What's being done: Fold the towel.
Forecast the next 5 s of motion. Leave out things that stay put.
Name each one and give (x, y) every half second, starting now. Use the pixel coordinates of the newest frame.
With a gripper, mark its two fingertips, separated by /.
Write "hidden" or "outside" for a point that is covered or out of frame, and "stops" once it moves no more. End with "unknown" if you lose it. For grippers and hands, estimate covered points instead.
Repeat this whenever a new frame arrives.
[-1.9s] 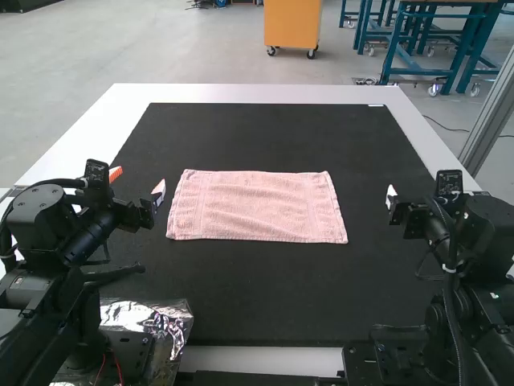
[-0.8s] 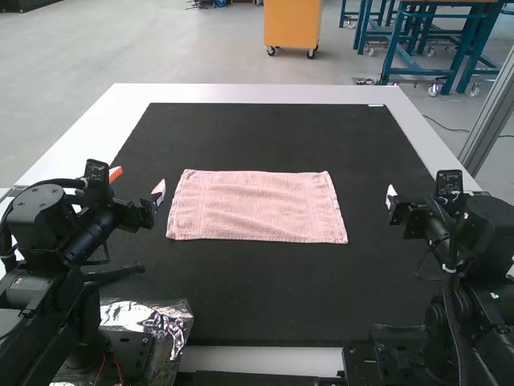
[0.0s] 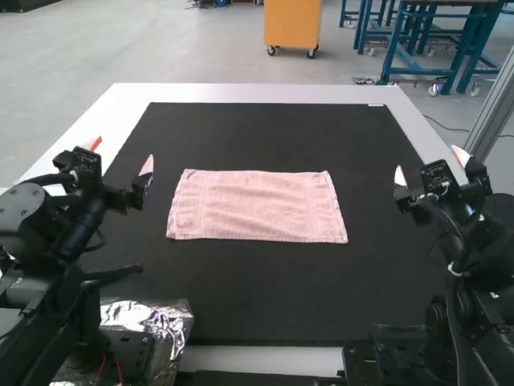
robot's left gripper: (100, 145)/(149, 161) (93, 109)/(142, 118) (140, 182)/(176, 180) (148, 178)/(181, 177) (154, 183)/(186, 183) (158, 185)/(189, 185) (170, 186)/(179, 187) (173, 185)/(173, 185) (162, 181)/(188, 180) (170, 184)/(178, 183) (179, 181)/(179, 181)
robot's right gripper: (403, 168)/(453, 147) (413, 112)/(468, 100) (356, 184)/(389, 183) (331, 179)/(361, 175) (322, 179)/(349, 175) (319, 184)/(345, 179) (328, 182)/(337, 179) (333, 181)/(333, 181) stops

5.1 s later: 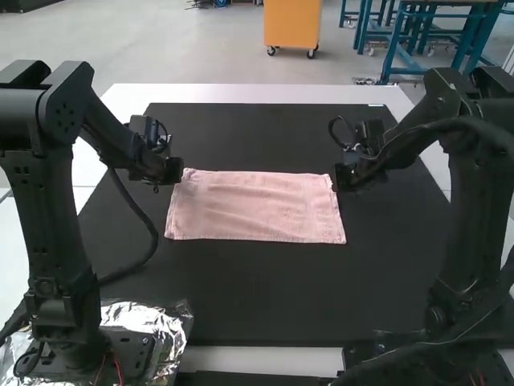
pink towel: (255, 207) (255, 206) (255, 210) (256, 218) (256, 224) (255, 224) (255, 224) (267, 219) (258, 217) (236, 216) (224, 216)
robot's left gripper: (179, 177)/(179, 177) (177, 174)/(177, 174) (171, 172)/(171, 172) (166, 201)/(166, 201) (148, 216)/(181, 214) (148, 195)/(181, 194) (148, 194)/(181, 192) (148, 191)/(182, 189) (148, 189)/(182, 187) (149, 185)/(182, 183) (140, 179)/(174, 175)
robot's right gripper: (331, 181)/(331, 181) (336, 169)/(336, 169) (344, 172)/(344, 172) (347, 201)/(347, 201) (337, 220)/(365, 219) (324, 213)/(352, 211) (331, 223)/(331, 223) (345, 202)/(345, 202) (288, 185)/(288, 185) (226, 197)/(226, 197) (196, 204)/(196, 204)

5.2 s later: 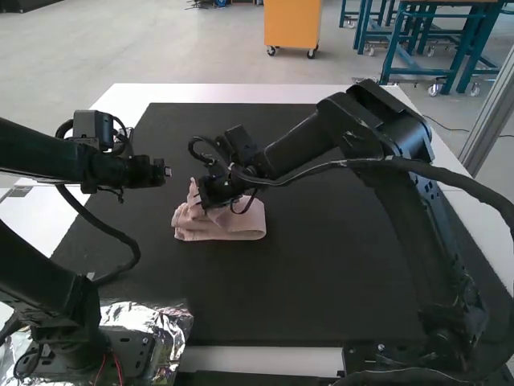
robot's left gripper: (133, 178)/(167, 173) (114, 174)/(150, 167) (108, 176)/(143, 168) (107, 170)/(143, 163) (107, 172)/(143, 165) (107, 171)/(143, 164) (109, 175)/(145, 168) (107, 115)/(146, 110) (84, 47)/(134, 48) outside/(56, 56) (41, 77)/(101, 83)
robot's right gripper: (191, 201)/(191, 201) (152, 202)/(177, 195) (180, 153)/(180, 153) (195, 182)/(195, 182) (196, 192)/(196, 192) (195, 206)/(195, 206) (192, 196)/(192, 196) (220, 50)/(244, 59) outside outside (462, 73)/outside

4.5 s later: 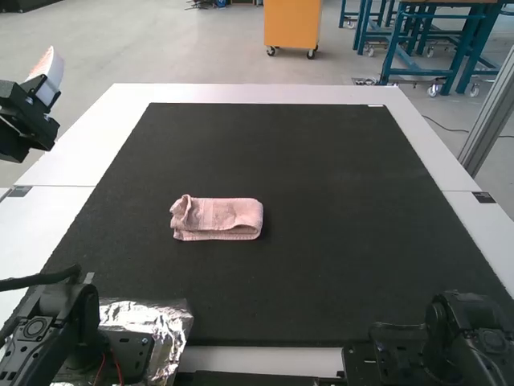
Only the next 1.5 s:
robot's left gripper: outside/(56, 56) (41, 77)/(101, 83) (102, 167)/(147, 170) (102, 179)/(144, 175)
robot's right gripper: outside (462, 73)/outside (402, 160)/(453, 154) (398, 188)/(445, 182)

